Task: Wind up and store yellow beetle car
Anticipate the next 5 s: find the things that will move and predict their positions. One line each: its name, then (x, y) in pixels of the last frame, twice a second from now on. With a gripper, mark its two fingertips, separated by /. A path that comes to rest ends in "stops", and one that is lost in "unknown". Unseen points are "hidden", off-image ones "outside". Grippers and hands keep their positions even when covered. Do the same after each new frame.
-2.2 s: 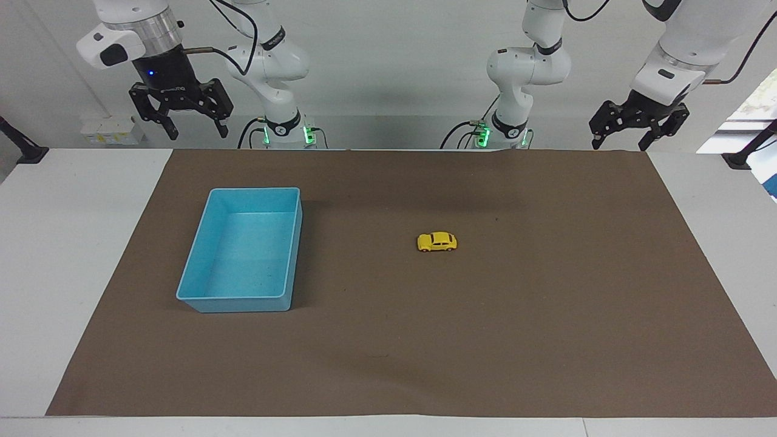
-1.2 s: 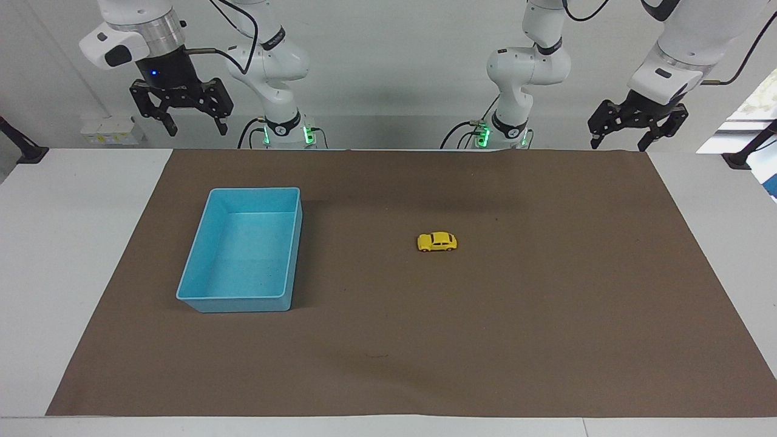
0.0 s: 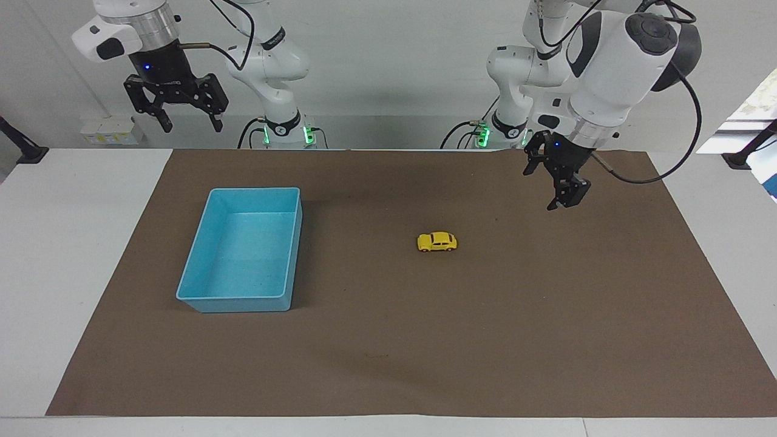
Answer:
yellow beetle toy car: (437, 242) (437, 242) (437, 242) (437, 242) (437, 242) (437, 241) (438, 240) (446, 239) (469, 241) (489, 244) (501, 246)
robot's left gripper: (529, 174)/(552, 206) (504, 205)/(518, 238) (457, 221)/(465, 250) (440, 222)/(446, 249) (438, 223)/(444, 249) (433, 221)/(439, 245) (440, 230)/(442, 242) (450, 231)/(452, 243) (470, 234)/(473, 246) (489, 237)/(492, 249) (507, 240)/(509, 252)

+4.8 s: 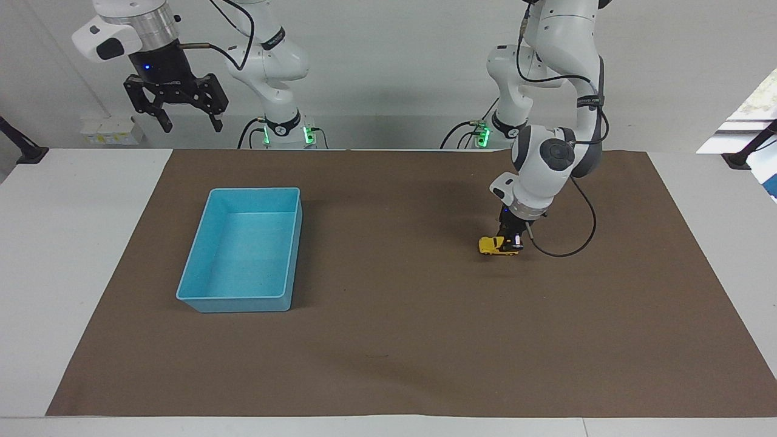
yellow beetle toy car: (499, 245) (501, 246) (424, 243) (344, 240) (325, 239) stops
robot's left gripper: (501, 239)/(503, 251) (509, 234)/(513, 255) (542, 220)/(560, 249) (578, 221)/(617, 240) (589, 207)/(632, 211) (597, 160)/(640, 161) (606, 158)/(647, 157) stops
robot's right gripper: (170, 128)/(217, 128) (170, 128)/(217, 128) (169, 128)/(217, 128) (178, 127)/(225, 125) (201, 127)/(244, 109) (231, 136)/(257, 108) (268, 155)/(281, 125) (291, 192)/(299, 162) (306, 218)/(311, 189) (309, 234)/(312, 208) (319, 247)/(321, 224)

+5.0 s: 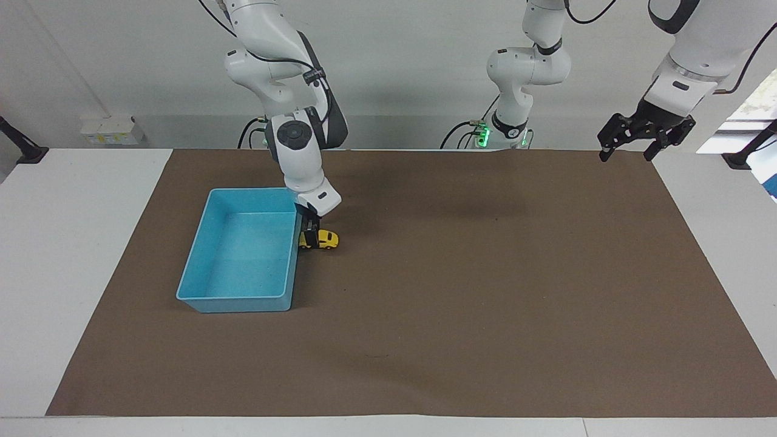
yellow beetle toy car: (319, 239) (319, 238) (326, 234) (310, 224) (256, 228) (243, 232) (249, 237) (252, 240) (255, 245) stops
robot's right gripper: (319, 247)/(321, 224) (322, 241)/(323, 227) (331, 241)/(332, 226) (312, 233)/(315, 217) (258, 237)/(260, 220) (245, 239)/(247, 222) (251, 244)/(254, 229) (255, 250)/(258, 236) (256, 251)/(259, 237) (251, 257)/(256, 229) (233, 248)/(245, 217)

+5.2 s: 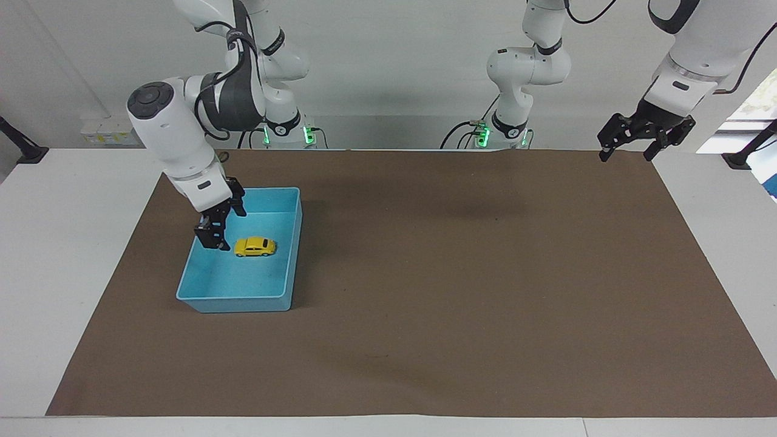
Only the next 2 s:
robot's right gripper: (224, 245)/(239, 214) (217, 222)/(240, 192) (199, 197)/(233, 169) (172, 165)/(219, 149) (174, 146)/(221, 145)

